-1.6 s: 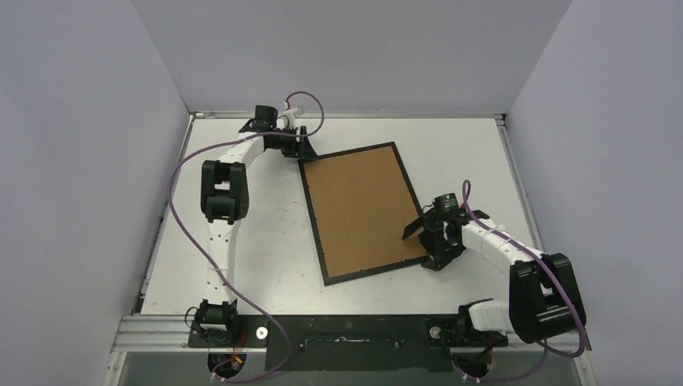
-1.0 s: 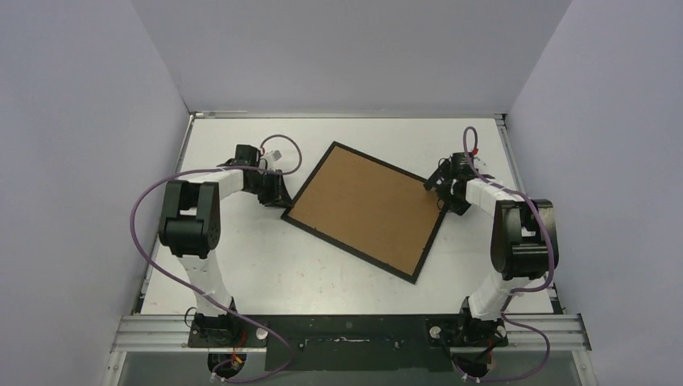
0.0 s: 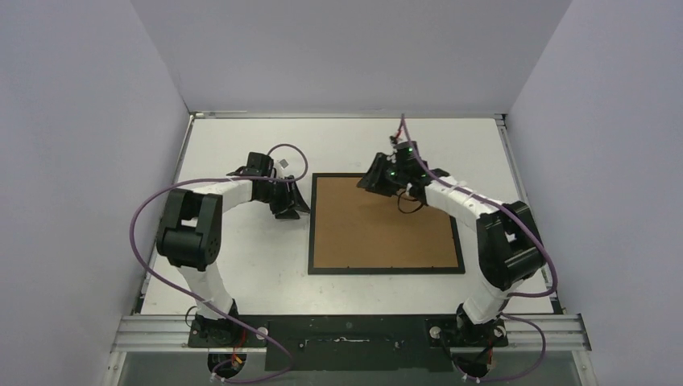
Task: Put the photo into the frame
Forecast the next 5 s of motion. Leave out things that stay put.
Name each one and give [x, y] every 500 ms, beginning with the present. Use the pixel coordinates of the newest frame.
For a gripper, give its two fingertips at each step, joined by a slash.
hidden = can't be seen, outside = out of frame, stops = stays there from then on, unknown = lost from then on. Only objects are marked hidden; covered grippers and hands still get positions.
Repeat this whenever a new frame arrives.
robot's right gripper: [359, 184]/[367, 188] [313, 220]/[314, 221] [312, 233]/[313, 234] [312, 235]/[313, 235] [315, 236]/[317, 236] [331, 195]/[333, 196] [314, 190]/[315, 191] [315, 190]/[316, 191] [315, 190]/[316, 192] [313, 186]/[314, 187] [313, 192]/[314, 193]

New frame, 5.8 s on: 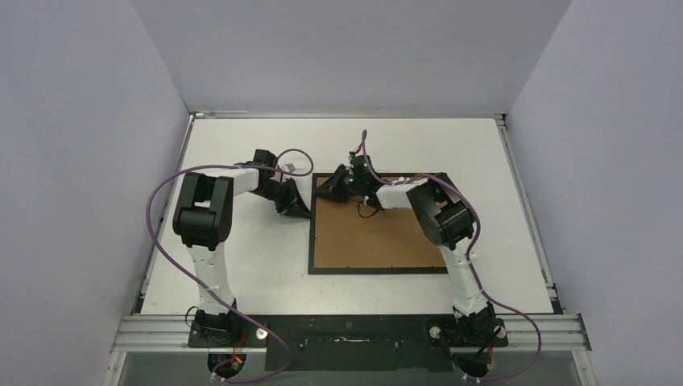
robot's left gripper: [309, 217]/[310, 216] [309, 217]/[310, 216] [302, 195]/[308, 192] [310, 157]/[320, 155] [322, 167]/[331, 166] [318, 185]/[323, 184] [313, 236]/[317, 235] [310, 247]/[316, 247] [307, 227]/[315, 224] [318, 221]/[323, 219] [318, 221]/[321, 220]
robot's right gripper: [316, 192]/[317, 193] [323, 192]/[324, 193] [353, 188]/[356, 190] [443, 220]/[465, 243] [438, 258]/[452, 289] [435, 235]/[451, 263] [432, 191]/[450, 210] [419, 173]/[438, 189] [393, 178]/[404, 183] [341, 191]/[345, 194] [340, 195]/[344, 197]

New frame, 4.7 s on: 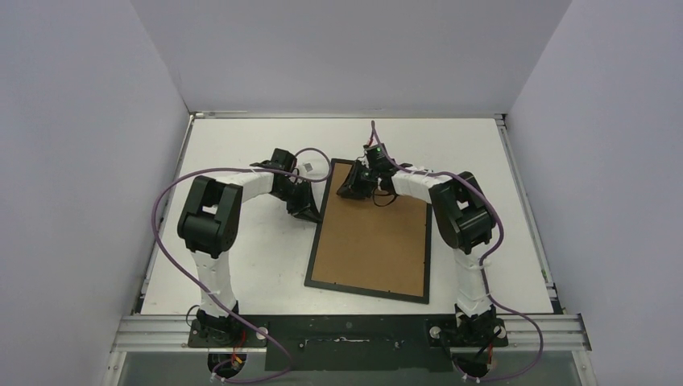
robot's left gripper: [318, 220]/[321, 219] [318, 221]/[321, 220] [318, 221]/[320, 220] [318, 221]/[320, 220] [318, 221]/[320, 220] [318, 221]/[320, 220] [315, 220]/[320, 217] [286, 205]/[295, 199] [269, 222]/[278, 214] [270, 233]/[280, 225] [271, 234]/[282, 225]
robot's right gripper: [338, 194]/[342, 196] [337, 198]/[344, 199] [315, 235]/[319, 236] [320, 252]/[324, 250] [316, 260]/[319, 259] [319, 261]/[321, 260] [341, 224]/[356, 223] [326, 199]/[348, 199] [317, 222]/[329, 220] [317, 225]/[329, 224] [325, 227]/[331, 227]

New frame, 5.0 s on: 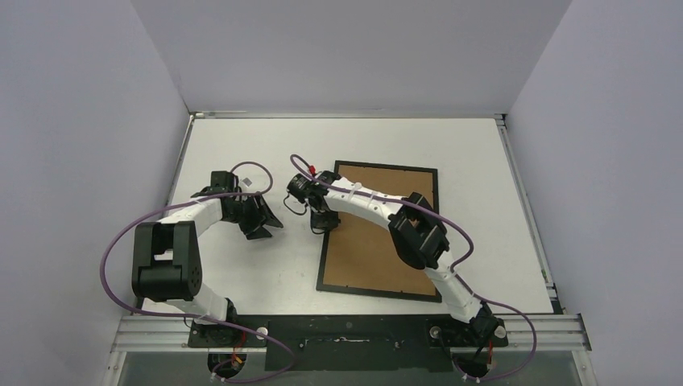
black picture frame with sunset photo: [382, 228] [387, 228] [387, 228] [388, 228] [388, 224] [389, 222] [389, 218] [363, 195] [323, 164] [306, 152] [339, 165]
robot's left gripper: [271, 234]/[282, 225] [272, 234]/[282, 225] [277, 235]/[288, 227] [291, 243]/[305, 233] [314, 242]/[327, 235] [338, 235]/[342, 231] [342, 226]/[343, 224] [320, 181]/[324, 180] [292, 146]/[297, 147] [288, 141]/[294, 145] [326, 177]/[330, 182]
robot's right gripper: [327, 228]/[332, 227] [326, 225]/[340, 224] [331, 227]/[339, 227] [332, 226]/[337, 226] [333, 222]/[338, 222] [333, 213]/[338, 214] [333, 198]/[352, 204] [395, 155]/[420, 170] [429, 176]/[454, 192] [427, 183]/[452, 200] [430, 174]/[455, 194]

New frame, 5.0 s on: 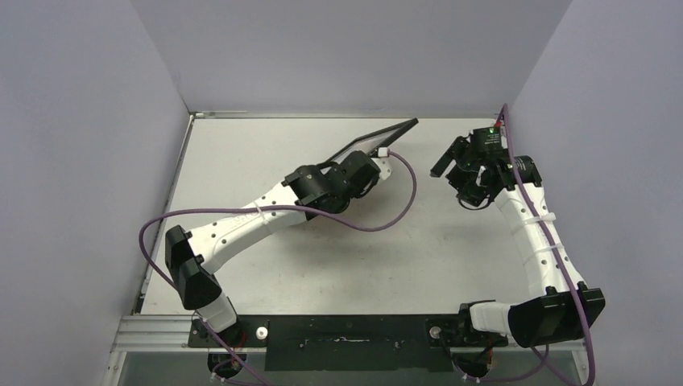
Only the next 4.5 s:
black picture frame with sunset photo: [343, 166] [349, 186] [347, 194] [346, 196] [346, 196] [346, 196] [346, 197] [349, 205] stops
robot's left gripper: [329, 180]/[332, 185] [350, 205]/[353, 211] [355, 225]/[359, 235] [360, 238]/[371, 261] [306, 208]/[337, 214] [264, 231]/[291, 217] [279, 225]/[301, 210] [275, 214]/[299, 200] [249, 196]/[278, 185] [196, 187]/[233, 174]
robot's right gripper: [434, 174]/[459, 195] [477, 195]/[504, 216] [476, 211]/[503, 231] [464, 206]/[491, 223] [431, 184]/[456, 198] [415, 171]/[439, 183] [405, 176]/[426, 187] [413, 206]/[435, 221] [464, 198]/[490, 221] [520, 194]/[553, 227]

